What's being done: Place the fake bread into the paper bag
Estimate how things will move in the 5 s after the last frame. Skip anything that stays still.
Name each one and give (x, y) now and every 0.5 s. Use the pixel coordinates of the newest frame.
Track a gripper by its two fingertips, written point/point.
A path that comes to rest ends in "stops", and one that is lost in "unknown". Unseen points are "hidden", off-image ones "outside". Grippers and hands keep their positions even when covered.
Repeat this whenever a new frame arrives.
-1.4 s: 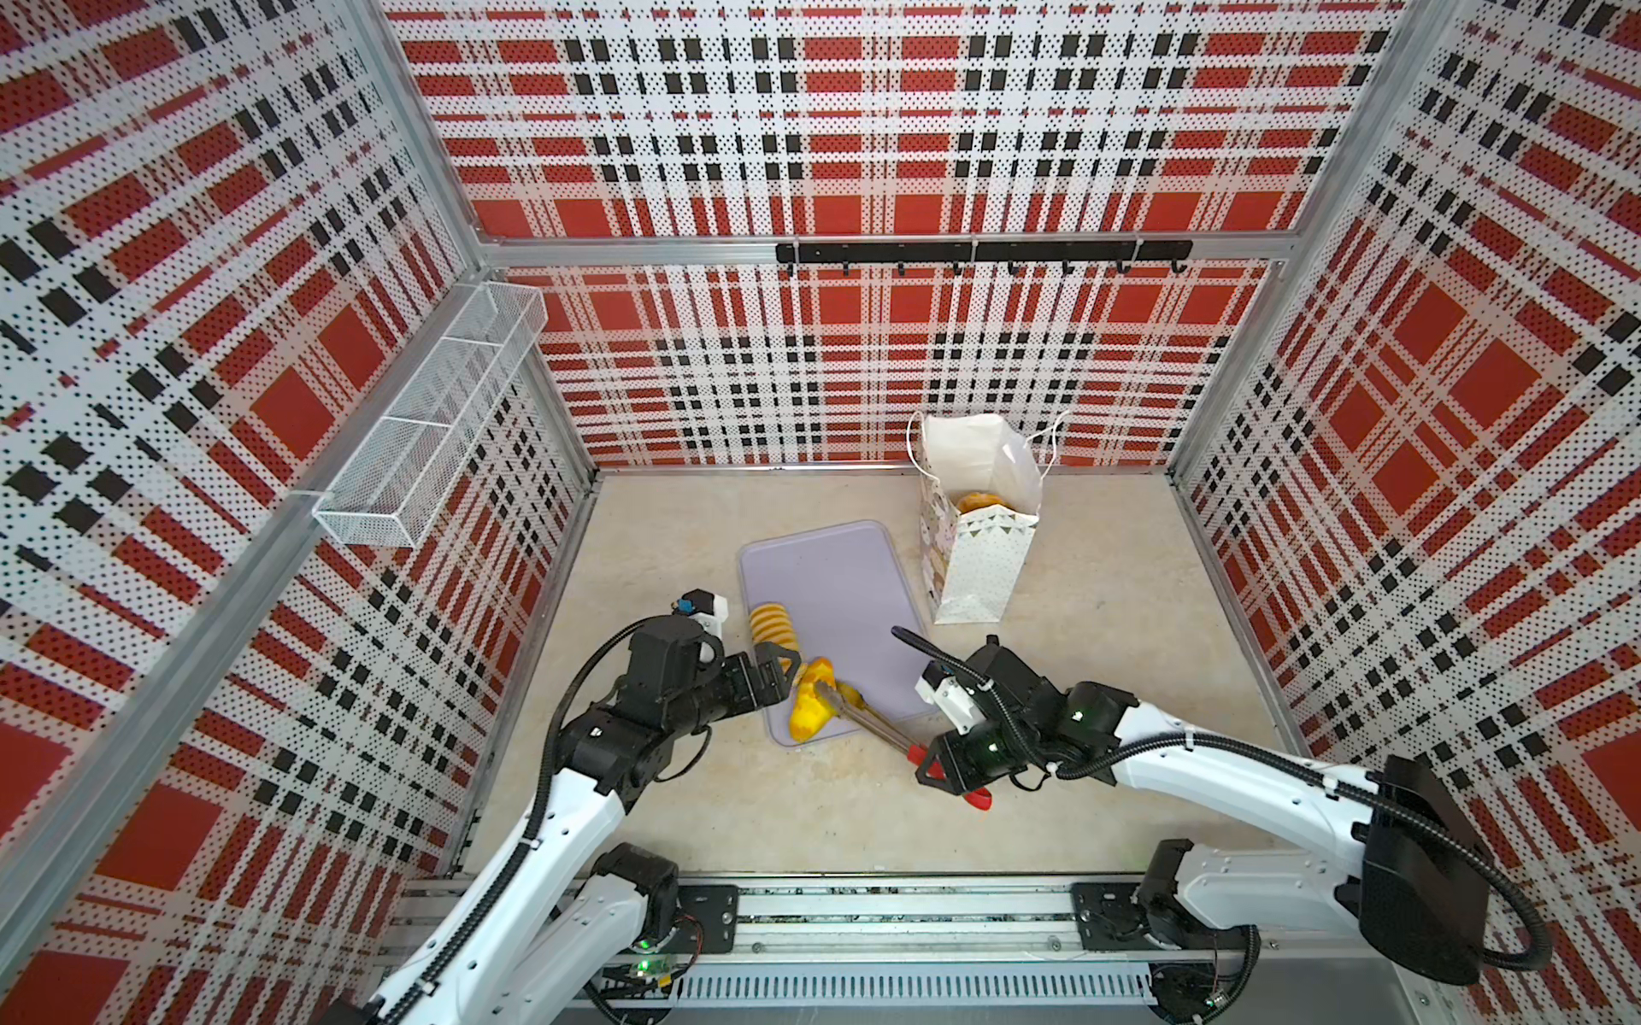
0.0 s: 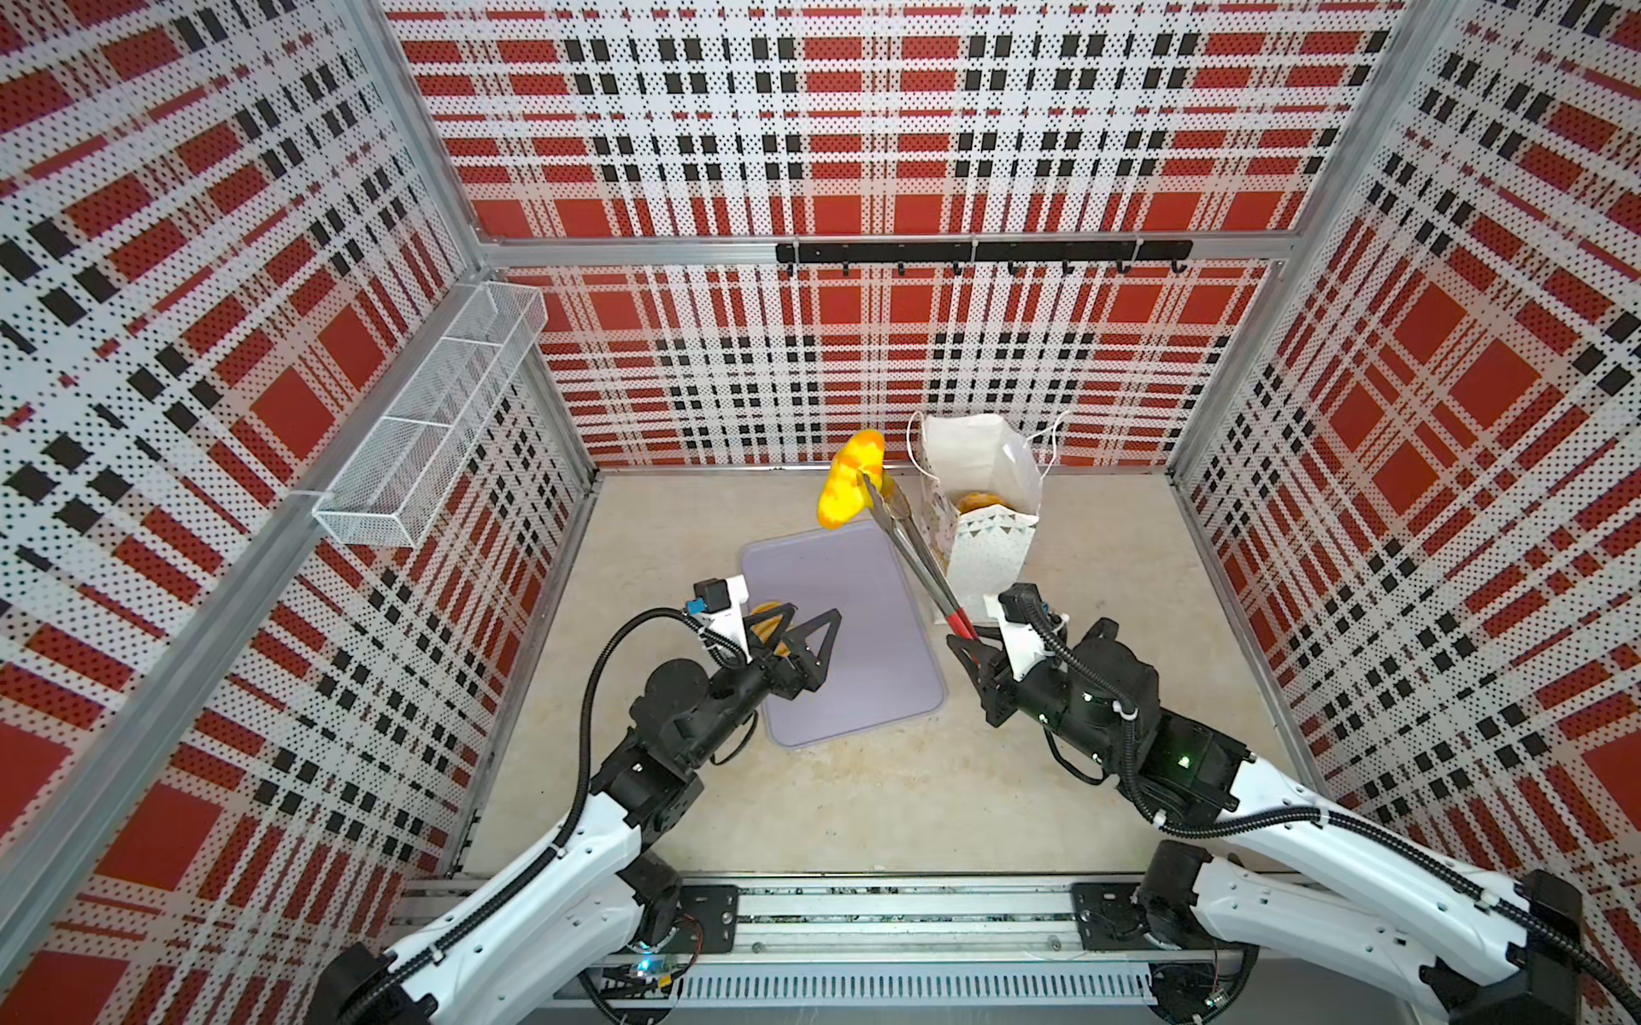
yellow twisted bread: (851, 477) (902, 464) (952, 451) (982, 458) (982, 495) (982, 510) stops
red-handled metal tongs: (923, 566) (956, 553) (988, 541) (1007, 532) (1006, 531) (1013, 532) (1012, 543) (922, 597) (896, 657) (872, 675) (858, 682)
robot's left gripper: (792, 607)/(838, 614) (797, 617)/(841, 638) (795, 617)/(841, 636) (793, 616)/(839, 635) (794, 618)/(842, 636) (795, 620)/(843, 636) (780, 620)/(832, 629) (705, 623)/(752, 600) (697, 653)/(736, 620) (692, 628)/(738, 600) (711, 645)/(758, 619)
robot's right gripper: (949, 638)/(960, 630) (1007, 619)/(1019, 613) (1024, 608)/(1040, 605) (1015, 605)/(1035, 601) (1018, 599)/(1042, 595) (1018, 602)/(1042, 597) (1027, 622)/(1046, 616) (952, 670)/(966, 656) (927, 713)/(941, 699) (900, 720)/(914, 705) (889, 729)/(904, 714)

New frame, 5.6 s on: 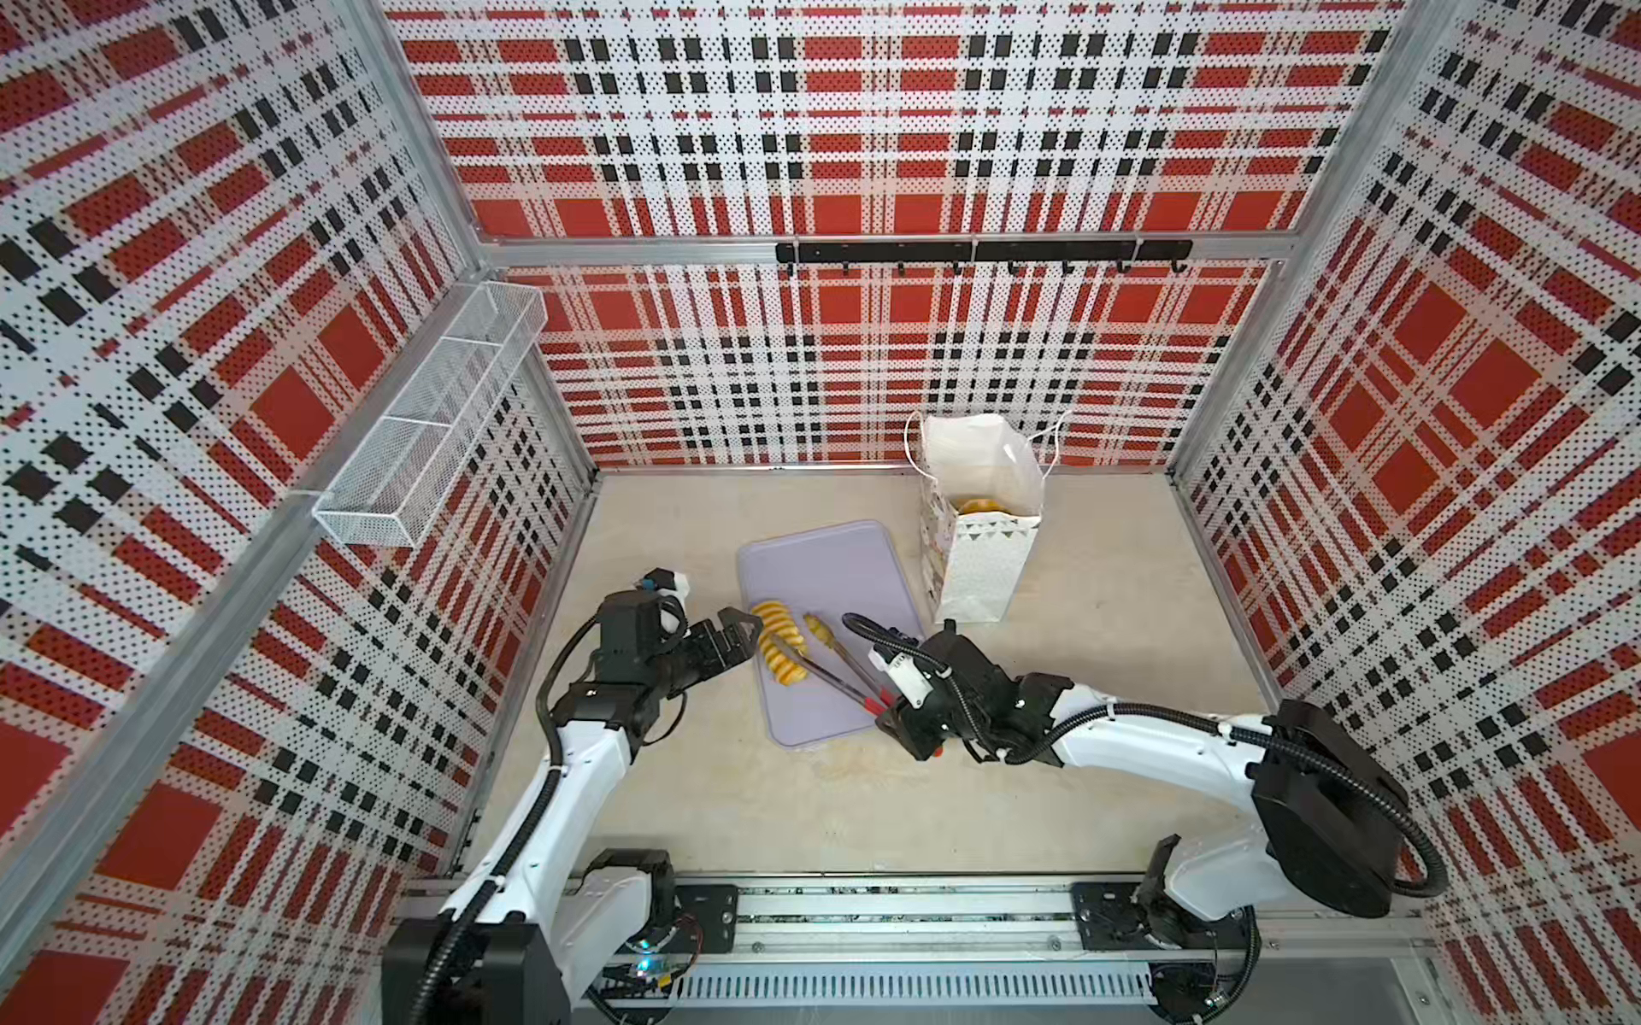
ridged spiral bread: (779, 641) (779, 641) (779, 641) (801, 583) (865, 484) (951, 377) (990, 402) (992, 420) (987, 440) (975, 479) (967, 500)
red-handled metal tongs: (849, 682) (844, 684) (844, 684) (873, 641) (936, 572) (1013, 500) (1028, 512) (1023, 525) (1016, 534) (1015, 531) (985, 549)
robot's left gripper: (713, 648)/(761, 623) (715, 648)/(763, 624) (718, 649)/(766, 625) (734, 636)/(779, 614) (746, 603)/(787, 588) (791, 575)/(838, 569) (814, 580)/(862, 590) stops
robot's right gripper: (877, 724)/(893, 710) (873, 730)/(889, 715) (875, 731)/(886, 721) (907, 701)/(917, 692) (950, 647)/(961, 637) (1025, 589)/(1040, 581) (1036, 590)/(1053, 586) (1029, 587)/(1047, 584) (1023, 595)/(1044, 591) (1023, 594)/(1047, 589) (1012, 603)/(1029, 596)

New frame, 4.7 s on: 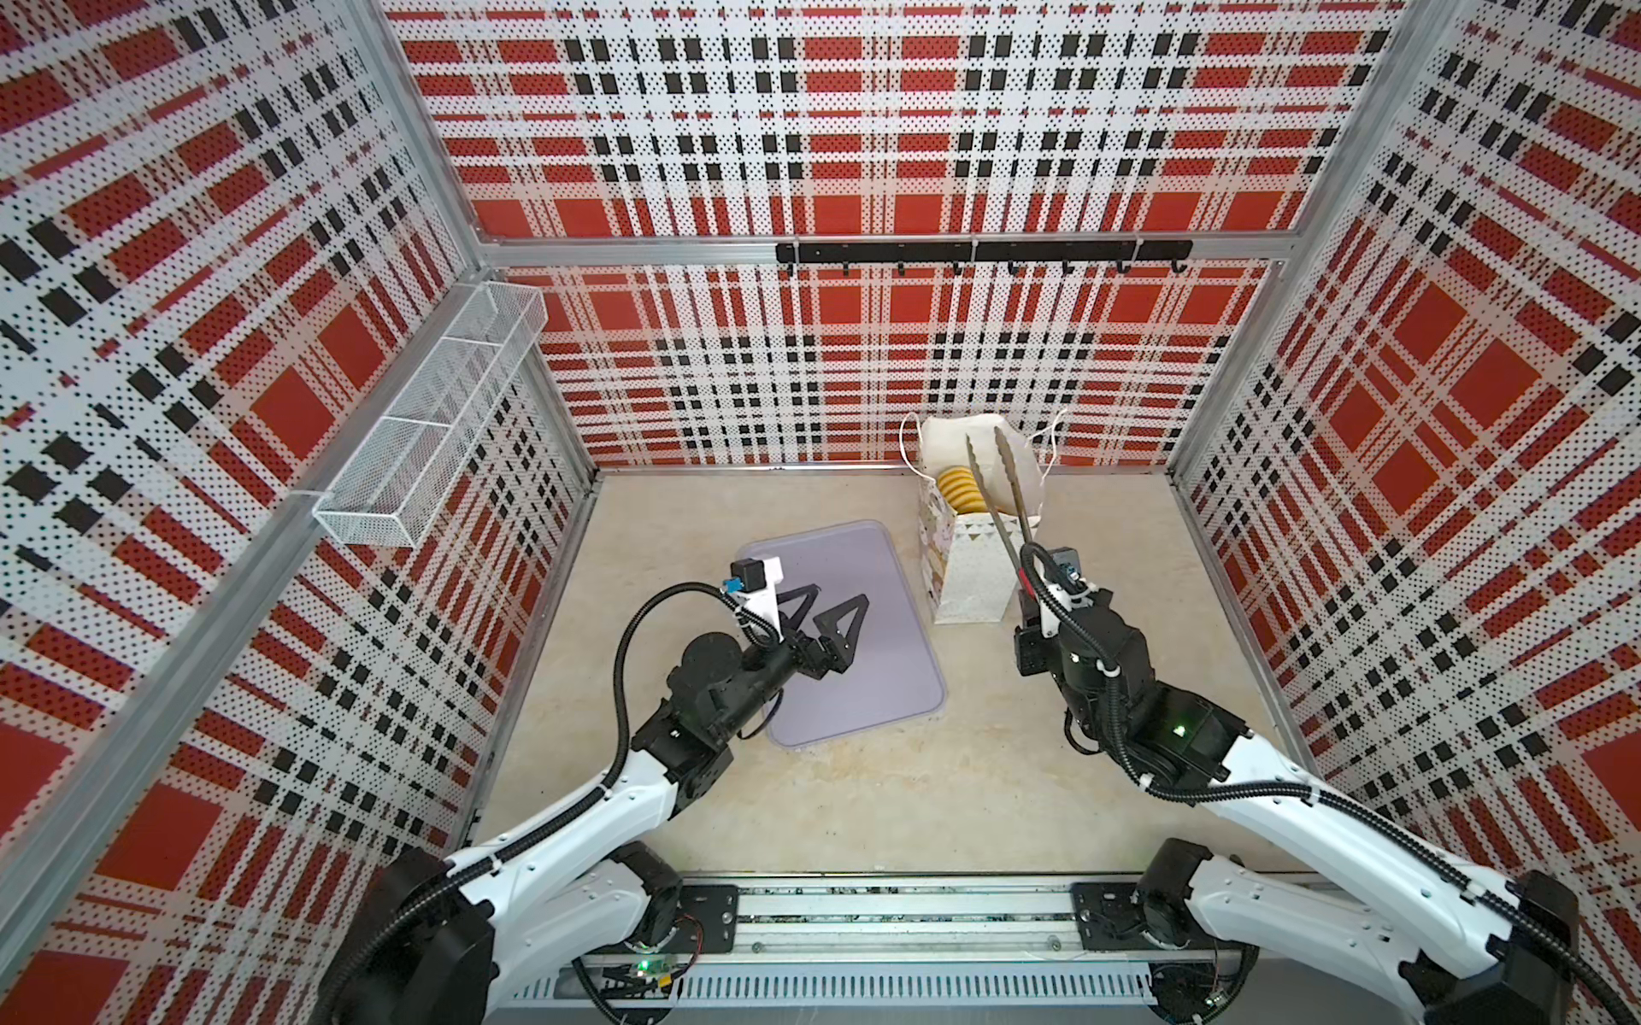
red-handled metal tongs: (1015, 528) (964, 563) (913, 597) (871, 629) (869, 645) (867, 659) stops
robot's left gripper: (816, 588)/(865, 599) (809, 586)/(860, 595) (747, 594)/(796, 585) (730, 598)/(780, 582) (729, 606)/(777, 588) (712, 601)/(761, 580) (601, 620)/(660, 580) (586, 640)/(649, 605) (595, 632)/(661, 603) (607, 624)/(672, 601) (609, 608)/(674, 585)
robot's right gripper: (1023, 593)/(1044, 588) (988, 611)/(1003, 602) (927, 646)/(938, 634) (906, 671)/(916, 663) (884, 696)/(904, 680) (945, 627)/(994, 609) (1107, 569)/(1182, 589) (1108, 616)/(1176, 634) (1096, 596)/(1164, 608) (1091, 599)/(1158, 610) (1084, 586)/(1150, 595)

